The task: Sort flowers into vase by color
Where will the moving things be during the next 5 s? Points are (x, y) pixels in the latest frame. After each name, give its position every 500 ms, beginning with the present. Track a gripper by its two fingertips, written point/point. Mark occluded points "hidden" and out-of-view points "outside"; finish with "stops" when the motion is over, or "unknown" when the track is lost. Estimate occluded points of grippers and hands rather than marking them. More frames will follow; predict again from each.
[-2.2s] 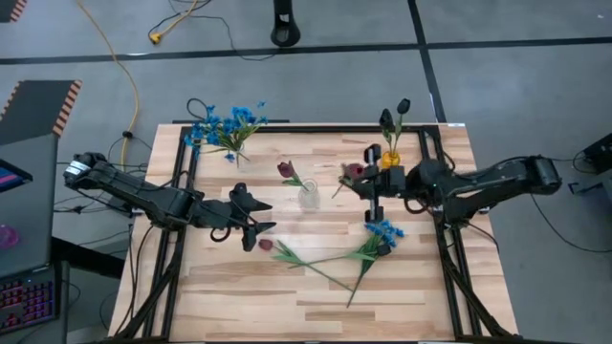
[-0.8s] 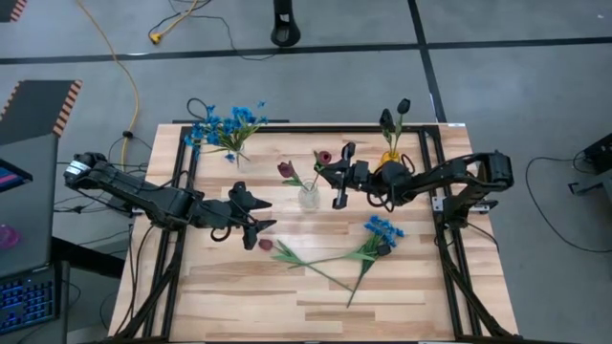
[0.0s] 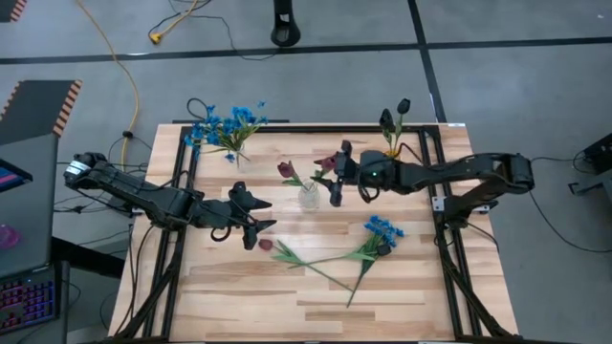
dark red tulip: (296, 260) (296, 260) (296, 260) (296, 260) (296, 260) (296, 260) (297, 258) (297, 252) (308, 240) (334, 218) (342, 201)
robot's left gripper: (272, 206)/(276, 220) (272, 206)/(276, 220) (272, 206)/(276, 220) (272, 206)/(276, 221) (272, 207)/(276, 221) (272, 207)/(276, 221) (272, 207)/(276, 221) (272, 207)/(276, 221) (269, 202)/(272, 218) (268, 196)/(272, 213) (291, 205)/(295, 222)
robot's right gripper: (310, 177)/(314, 162) (336, 179)/(339, 164) (338, 210)/(339, 195) (320, 253)/(321, 238) (303, 261)/(304, 246) (294, 267)/(295, 253) (300, 262)/(302, 251) (301, 257)/(301, 256) (311, 243)/(311, 241) (339, 206)/(339, 205) (341, 206)/(340, 204)

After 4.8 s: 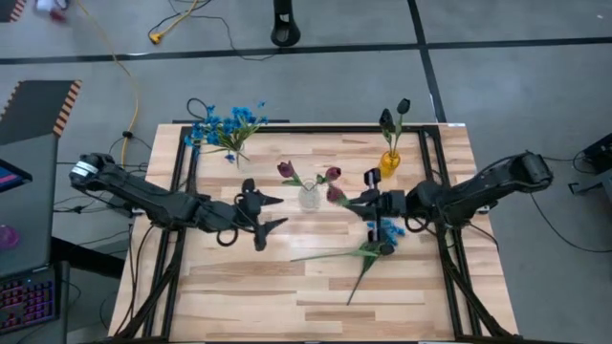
dark red tulip: (320, 182) (319, 179) (317, 176) (316, 175) (316, 175) (315, 175) (311, 176) (307, 177) (306, 178) (309, 177) (313, 177)
dark red tulip: (349, 204) (332, 197) (315, 189) (309, 186) (306, 186) (303, 184) (299, 181) (294, 179) stops
robot's right gripper: (344, 205)/(344, 203) (325, 201)/(325, 199) (306, 187)/(306, 185) (302, 184)/(302, 182) (302, 181)/(302, 180) (298, 176)/(299, 174) (294, 179)/(294, 177) (290, 176)/(291, 174) (289, 172)/(290, 168) (289, 174)/(292, 168) (289, 179)/(298, 166)

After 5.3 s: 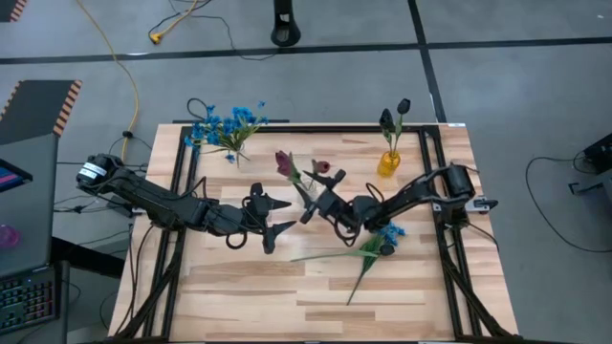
black tulip: (353, 253) (353, 253) (353, 253) (353, 253) (353, 253) (353, 253) (353, 252) (353, 250) (352, 239) (344, 233) (336, 229)
robot's left gripper: (291, 205)/(296, 221) (291, 205)/(296, 221) (294, 212)/(297, 228) (306, 223)/(309, 239) (342, 234)/(345, 250) (359, 244)/(361, 260) (353, 250)/(355, 260) (354, 250)/(354, 252) (362, 239)/(362, 241) (345, 230)/(345, 231) (325, 224)/(325, 225)
robot's right gripper: (294, 183)/(303, 171) (300, 189)/(310, 178) (307, 212)/(313, 198) (340, 224)/(343, 209) (364, 224)/(367, 210) (368, 232)/(370, 217) (367, 238)/(369, 223) (377, 233)/(377, 221) (384, 217)/(385, 207) (389, 205)/(391, 195) (388, 206)/(390, 197)

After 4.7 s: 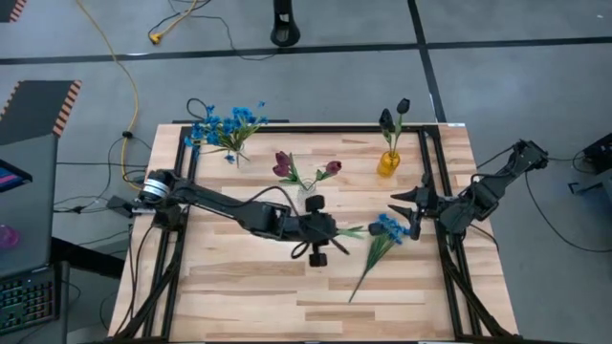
black tulip: (339, 233) (333, 226) (328, 218) (329, 212) (329, 212) (330, 216) (330, 217) (344, 214) (366, 207) (385, 193) (400, 169)
robot's left gripper: (339, 230)/(339, 231) (324, 224)/(324, 225) (328, 218)/(328, 219) (330, 212)/(330, 213) (331, 213)/(331, 214) (331, 216)/(332, 217) (331, 216)/(331, 217) (331, 219)/(332, 222) (329, 216)/(331, 228) stops
robot's right gripper: (388, 206)/(391, 197) (387, 206)/(390, 197) (380, 201)/(385, 188) (358, 214)/(361, 198) (341, 218)/(343, 201) (328, 226)/(328, 207) (323, 226)/(324, 212) (323, 221)/(323, 217) (343, 209)/(344, 207) (379, 195)/(379, 193) (392, 162)/(393, 160)

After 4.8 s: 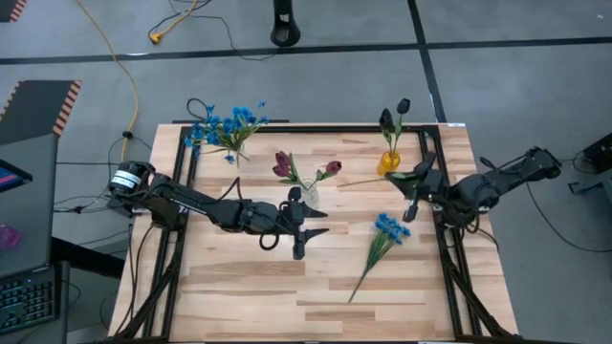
black tulip: (394, 178) (409, 157) (421, 140) (423, 140) (425, 140) (421, 140) (414, 142) (404, 146) (395, 146) stops
robot's right gripper: (386, 175)/(387, 173) (404, 144)/(406, 142) (416, 137)/(417, 135) (419, 139)/(420, 138) (420, 132)/(422, 131) (417, 132)/(418, 131) (410, 134)/(411, 133) (406, 132)/(407, 131) (399, 132)/(400, 131) (394, 135)/(399, 131) (393, 148)/(405, 138)

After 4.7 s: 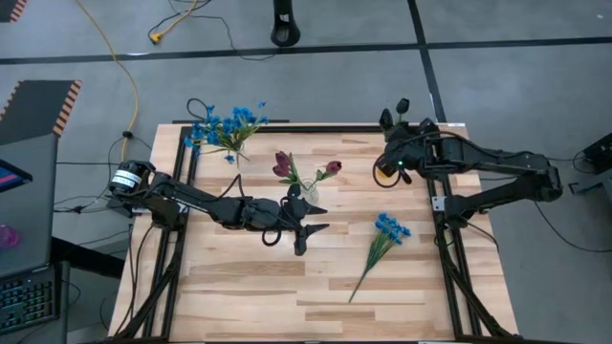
robot's right gripper: (390, 140)/(399, 132) (400, 152)/(411, 142) (408, 168)/(418, 157) (408, 192)/(420, 185) (395, 220)/(409, 217) (380, 252)/(395, 251) (370, 257)/(384, 259) (367, 259)/(381, 262) (369, 261)/(382, 264) (373, 262)/(378, 263) (374, 263)/(376, 263)

